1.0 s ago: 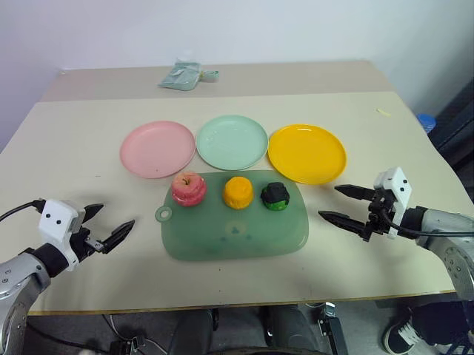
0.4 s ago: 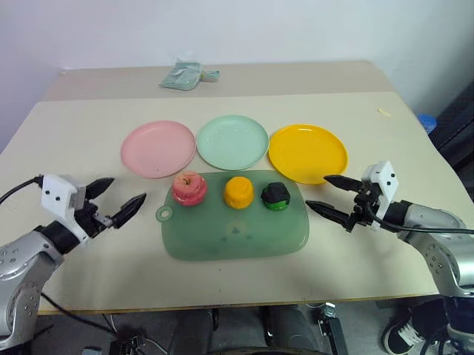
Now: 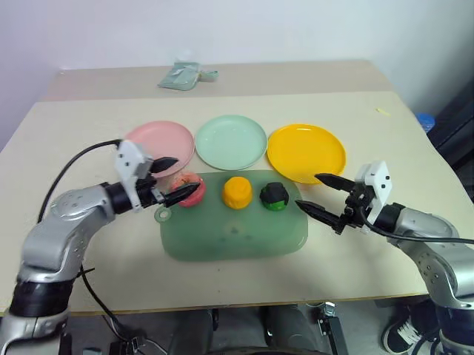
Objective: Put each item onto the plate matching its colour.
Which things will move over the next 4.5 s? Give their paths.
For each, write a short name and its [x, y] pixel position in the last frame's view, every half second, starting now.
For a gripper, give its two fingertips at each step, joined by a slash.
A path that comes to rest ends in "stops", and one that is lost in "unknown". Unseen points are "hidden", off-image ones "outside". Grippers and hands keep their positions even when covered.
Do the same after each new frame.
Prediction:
pink-red apple: [188, 189] [188, 183] [145, 140] [153, 143] stops
yellow-orange toy fruit: [238, 192] [238, 192] [238, 192] [238, 192] [238, 192] [256, 179] [281, 163] [301, 151] stops
black and green toy fruit: [275, 196] [275, 196] [275, 196] [275, 196] hidden hidden hidden [270, 177] [221, 145] [226, 147]
left gripper: [179, 160]/[201, 183] [180, 165]/[204, 187] [142, 133]/[162, 140] [105, 127]/[139, 138] [166, 196]/[188, 226] [174, 200]/[195, 230] [179, 204]/[200, 234] [173, 201]/[196, 229] [141, 192]/[170, 210] [84, 192]/[121, 202]
right gripper: [314, 175]/[295, 200] [313, 175]/[293, 200] [309, 160]/[287, 188] [256, 168]/[238, 199] [236, 177]/[224, 200] [245, 177]/[236, 195] [257, 175]/[250, 192] [261, 168]/[254, 178] [216, 136]/[210, 149] [318, 152]/[297, 174]

